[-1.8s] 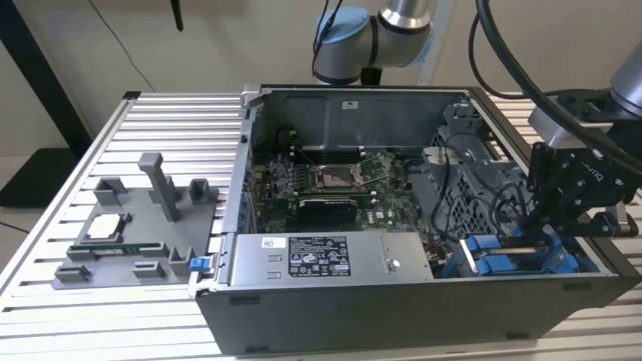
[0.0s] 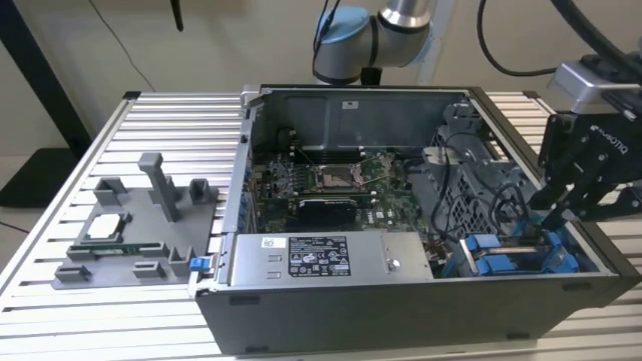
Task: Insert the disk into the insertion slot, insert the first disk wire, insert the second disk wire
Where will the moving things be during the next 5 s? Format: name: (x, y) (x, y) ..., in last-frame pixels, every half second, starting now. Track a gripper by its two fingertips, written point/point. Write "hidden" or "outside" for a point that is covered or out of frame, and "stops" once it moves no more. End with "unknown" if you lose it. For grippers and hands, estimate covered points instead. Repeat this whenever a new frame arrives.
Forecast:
gripper: (531, 181)/(575, 240) (535, 173)/(580, 232) (543, 172)/(589, 230) (555, 171)/(603, 228) (558, 170)/(606, 228) (556, 171)/(603, 228) (553, 170)/(599, 228) (562, 201)/(562, 201) (557, 199)/(557, 199) (553, 197)/(553, 197) (549, 194)/(549, 194)

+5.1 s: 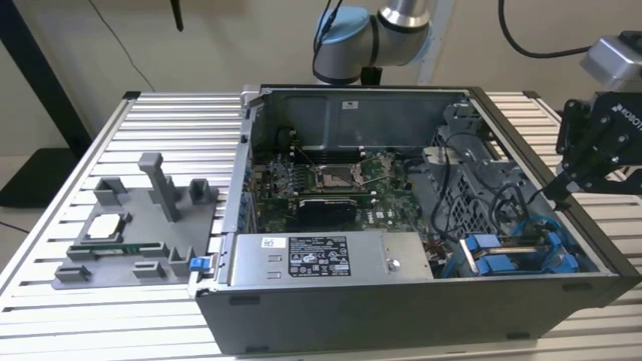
gripper: (550, 194)/(550, 194) (556, 196)/(556, 196) (554, 163)/(597, 223) (561, 165)/(605, 226) (561, 169)/(604, 230) (559, 171)/(601, 232) (558, 171)/(597, 232) (567, 206)/(567, 206) stops

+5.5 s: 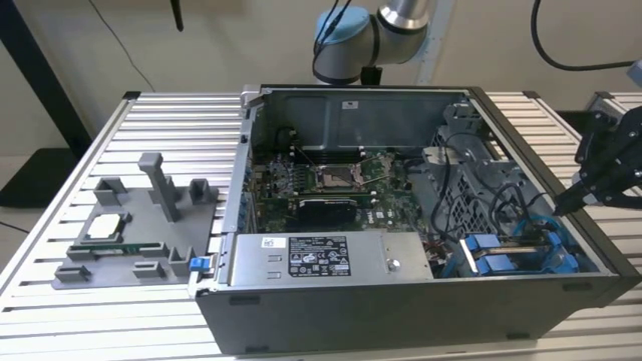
black disk wire: (540, 196) (540, 196) (541, 196) (541, 197) (540, 196) (540, 196) (538, 194) (537, 192) (534, 190) (524, 187) (512, 188)
gripper: (557, 169)/(594, 230) (558, 170)/(595, 232) (560, 172)/(598, 234) (561, 173)/(600, 236) (559, 172)/(596, 235) (557, 171)/(593, 234) (562, 204)/(562, 204) (561, 203)/(561, 203) (557, 200)/(557, 200) (543, 196)/(543, 196) (526, 195)/(526, 195)

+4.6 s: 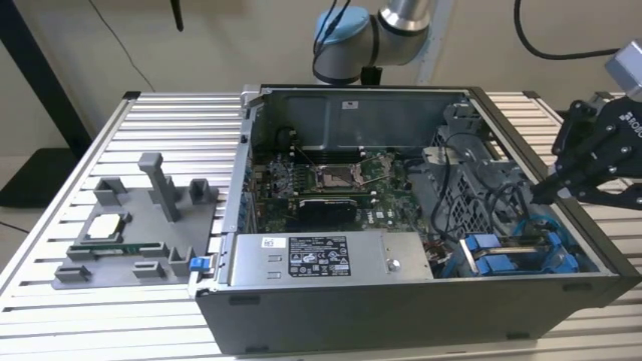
black disk wire: (522, 187) (510, 189) (503, 192) (501, 197) (501, 199) (503, 203) stops
gripper: (540, 196)/(540, 196) (522, 196)/(522, 196) (514, 200)/(514, 200) (513, 209)/(513, 209) (514, 212)/(514, 212) (519, 222)/(519, 222) (525, 226)/(525, 226) (519, 227)/(519, 227) stops

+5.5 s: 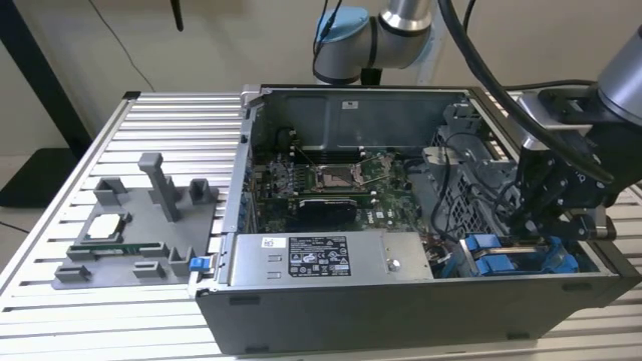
gripper: (517, 228)/(517, 228) (517, 229)/(517, 229) (518, 230)/(518, 230) (518, 230)/(518, 230) (518, 230)/(518, 230) (517, 231)/(517, 231) (517, 232)/(517, 232) (508, 195)/(540, 258) (512, 187)/(544, 251) (517, 177)/(551, 241) (525, 166)/(560, 231)

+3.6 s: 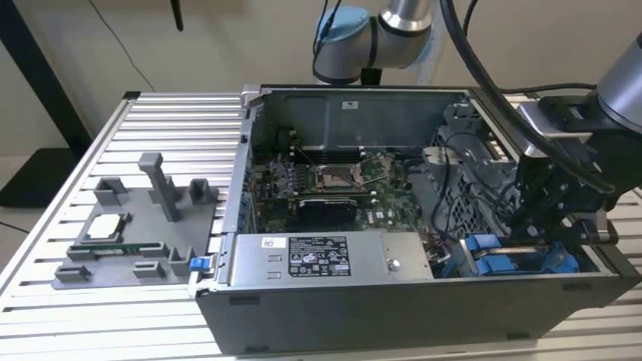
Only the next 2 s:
gripper: (509, 194)/(540, 257) (513, 185)/(545, 249) (519, 175)/(552, 239) (526, 164)/(562, 229) (531, 155)/(568, 221)

